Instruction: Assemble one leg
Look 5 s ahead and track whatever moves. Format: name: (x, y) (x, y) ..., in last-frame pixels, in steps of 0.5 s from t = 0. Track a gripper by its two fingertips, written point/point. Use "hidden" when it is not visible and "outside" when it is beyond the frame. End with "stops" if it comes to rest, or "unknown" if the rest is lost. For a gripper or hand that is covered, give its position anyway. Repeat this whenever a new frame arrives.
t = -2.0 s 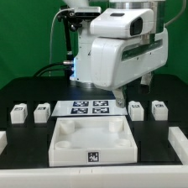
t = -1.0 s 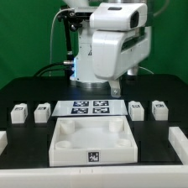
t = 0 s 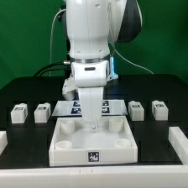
white square tabletop: (93, 141) (92, 141) (91, 140) (90, 140) (106, 146) (137, 150) stops
gripper: (94, 127)/(94, 115) (93, 128)/(93, 120) (93, 125)/(93, 123) (93, 125)/(93, 123) (110, 130)/(110, 129) (132, 135)/(132, 134) (133, 135)/(132, 134) (133, 141)/(130, 129) (133, 142)/(130, 128) (139, 126)/(139, 114) (151, 110)/(166, 101)

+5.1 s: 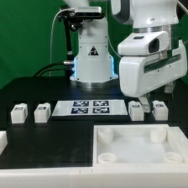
white table leg with tags: (160, 110) (160, 110) (160, 110) (160, 110) (160, 110) (160, 110) (160, 110) (161, 110) (162, 110) (158, 101) (150, 84)
gripper: (151, 110)/(166, 101) (154, 105)/(181, 99) (152, 105)/(179, 99) (153, 101)/(180, 98) (154, 104)/(181, 100) (153, 109)/(179, 106) (151, 114)/(176, 112) (156, 113)/(171, 112) (158, 113)/(169, 112) (157, 109)/(168, 107) (142, 73)/(155, 71)

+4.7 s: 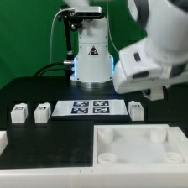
white table leg with tags: (155, 91) (147, 79) (154, 88) (161, 96) (168, 104) (169, 118) (172, 128) (175, 132) (174, 135) (175, 136) (176, 136)
gripper: (150, 95)/(162, 93) (141, 76)/(154, 73) (145, 78)/(161, 75) (144, 80)/(161, 78) (159, 93)/(176, 90) (159, 109)/(176, 106) (163, 115)/(180, 113) (166, 119)/(183, 116) (164, 124)/(181, 121) (159, 125)/(186, 121) (154, 126)/outside

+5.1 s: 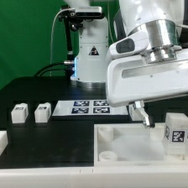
gripper: (154, 126)/outside (154, 126)/outside (162, 119)/outside (158, 127)/outside (161, 130)/outside (168, 127)/(186, 126) (168, 129)/(181, 132) (174, 128)/(185, 133) (159, 130)/outside (157, 133)/outside (159, 134)/outside

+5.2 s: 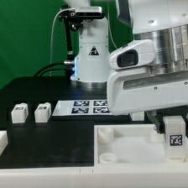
gripper: (164, 132)/(183, 130) (164, 130)/(180, 132) (176, 128)/(182, 134) (161, 130)/outside (153, 132)/outside (152, 133)/outside (163, 129)/(181, 128) (169, 126)/(179, 133) (173, 124)/(179, 134) (165, 122)/outside (156, 131)/outside

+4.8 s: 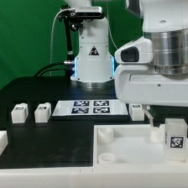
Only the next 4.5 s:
white table leg with tags: (176, 140) (177, 140) (177, 141) (178, 141) (177, 141) (175, 141) (175, 141) (175, 141) (171, 141) (171, 141)
gripper: (161, 125)/outside (159, 133)/outside (168, 131)/(186, 132) (171, 128)/(181, 134) (178, 127)/(184, 134) (164, 131)/outside (155, 133)/outside (154, 136)/(185, 130) (162, 133)/(180, 133) (164, 130)/(178, 134)

